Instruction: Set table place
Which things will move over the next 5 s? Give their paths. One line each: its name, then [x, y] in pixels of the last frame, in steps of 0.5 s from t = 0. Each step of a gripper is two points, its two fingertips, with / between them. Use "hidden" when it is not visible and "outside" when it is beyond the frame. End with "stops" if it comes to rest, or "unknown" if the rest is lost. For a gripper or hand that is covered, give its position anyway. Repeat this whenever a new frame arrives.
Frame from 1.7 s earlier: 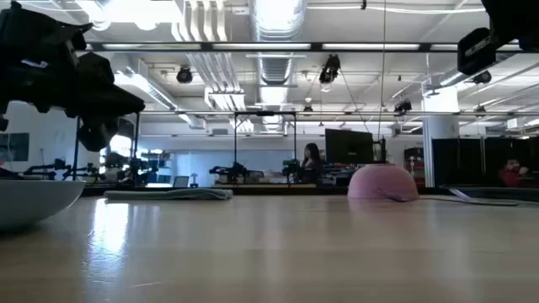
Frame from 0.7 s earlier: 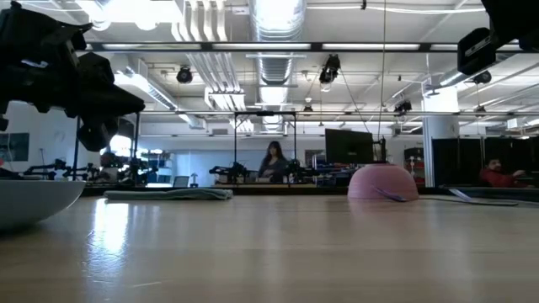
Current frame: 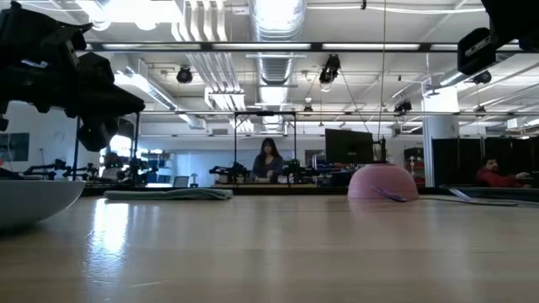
robot's left gripper: [139, 116]/[139, 114] [139, 116]/[139, 114] [139, 116]/[139, 114] [140, 116]/[140, 114] [156, 71]/[156, 70] [153, 50]/[153, 48] [149, 38]/[148, 37] [149, 37]/[148, 36] [157, 51]/[156, 48] [163, 62]/[163, 59] [165, 65]/[165, 62]
robot's right gripper: outside outside [428, 36]/[428, 36] [430, 31]/[430, 31] outside outside outside outside outside outside [423, 4]/[431, 19]

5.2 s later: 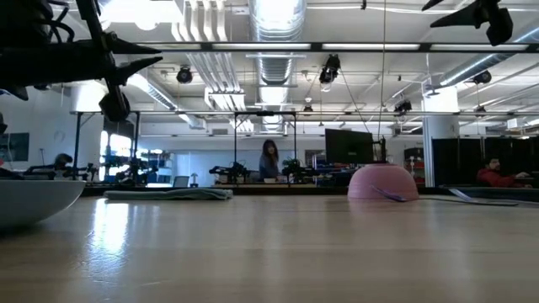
gray shallow plate: [30, 204] [30, 204] [30, 204] [30, 204] [30, 204] [30, 204] [31, 191] [60, 188] [107, 197] [125, 201] [125, 201]
robot's left gripper: [167, 65]/[166, 62] [170, 66]/[170, 63] [180, 55]/[180, 52] [222, 32]/[222, 29] [122, 65]/[122, 65] outside outside [68, 208]/[68, 208] [234, 175]/[234, 175] [133, 165]/[133, 165] [42, 188]/[42, 188]
robot's right gripper: [422, 11]/[429, 24] [422, 35]/[422, 35] [417, 72]/[417, 72] [409, 71]/[409, 71] [397, 87]/[398, 87] [354, 105]/[354, 106] [338, 101]/[338, 102] [335, 95]/[335, 95] [337, 95]/[337, 95] [337, 97]/[337, 97] [337, 100]/[337, 100]

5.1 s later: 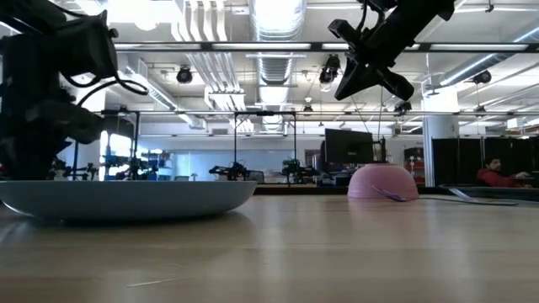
gray shallow plate: [125, 201] [191, 202] [256, 202] [270, 202] [271, 202] [271, 202] [286, 201] [301, 201] [307, 200] stops
robot's left gripper: [31, 194]/[31, 194] [132, 212]/[132, 212] [174, 205]/[174, 205] [132, 207]/[132, 207] [129, 210]/[129, 210] [164, 196]/[164, 196] [184, 199]/[184, 199] [186, 143]/[186, 142] [266, 61]/[268, 55] [338, 101]/[338, 101] [350, 153]/[350, 153]
robot's right gripper: [337, 100]/[338, 100] [338, 100]/[338, 100] [349, 100]/[349, 100] [412, 120]/[412, 120] [405, 170]/[405, 171] [363, 182]/[363, 182] [393, 160]/[393, 160] [400, 93]/[403, 95] [413, 99]/[415, 99] [424, 115]/[424, 115] [415, 151]/[415, 151]

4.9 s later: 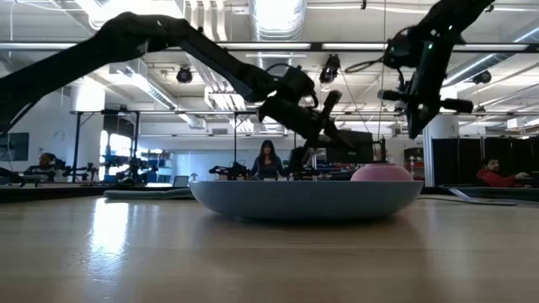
pink bowl: [382, 183] [382, 183] [378, 182] [372, 181] [366, 181] stops
robot's left gripper: [351, 149]/[351, 149] [338, 165]/[338, 165] [338, 166]/[338, 166] [338, 165]/[338, 165] [329, 172]/[329, 172] [328, 166]/[328, 166] stops
robot's right gripper: [412, 141]/[412, 141] [413, 174]/[413, 174] [395, 178]/[395, 178] [383, 183]/[383, 183] [373, 173]/[373, 173] [378, 163]/[378, 163] [372, 162]/[372, 162] [370, 164]/[375, 164] stops

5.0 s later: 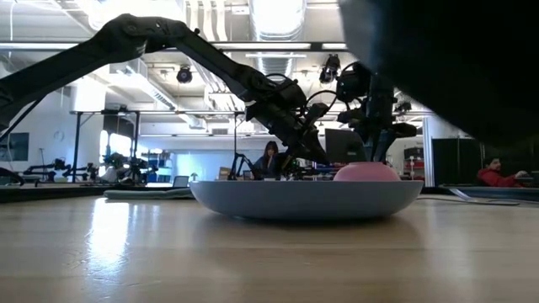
pink bowl: [367, 181] [367, 181] [365, 181] [367, 181] [373, 181] [379, 181] [386, 182] stops
robot's left gripper: [328, 165]/[328, 165] [329, 165]/[329, 165] [329, 164]/[329, 164] [330, 163]/[330, 163] [331, 163]/[331, 163] [330, 163]/[330, 163] [330, 164]/[330, 164] [331, 164]/[331, 164] [338, 152]/[338, 152] stops
robot's right gripper: [371, 162]/[376, 163] [375, 166]/[379, 167] [374, 166]/[375, 166] [375, 166]/[375, 166] [375, 161]/[375, 161] [373, 145]/[373, 145] [377, 144]/[377, 144] [385, 152]/[392, 152] [389, 162]/[395, 162] [396, 167]/[399, 167] [397, 168]/[397, 168]

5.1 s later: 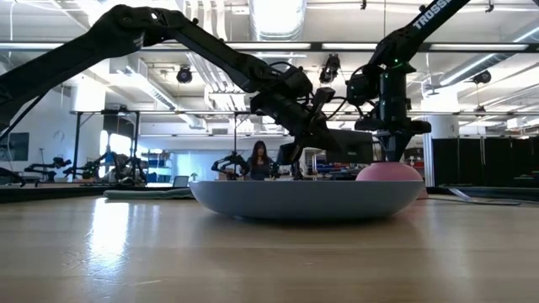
pink bowl: [390, 181] [383, 180] [386, 176] [387, 178] [389, 180] [388, 181] [385, 181] [367, 181] [363, 181] [361, 181] [358, 181]
robot's left gripper: [339, 152]/[339, 152] [339, 153]/[339, 153] [338, 156]/[338, 156] [335, 162]/[335, 162] [338, 158]/[338, 158] [343, 155]/[343, 155] [345, 163]/[345, 163] [345, 163]/[345, 163] [341, 160]/[341, 160] [303, 144]/[303, 144] [306, 174]/[306, 174]
robot's right gripper: [397, 168]/[397, 168] [394, 162]/[394, 162] [390, 154]/[390, 154] [389, 153]/[389, 153] [382, 140]/[382, 140] [406, 149]/[406, 149] [423, 178]/[423, 178] [388, 174]/[388, 174] [393, 177]/[393, 177] [382, 170]/[382, 170] [383, 169]/[383, 170]

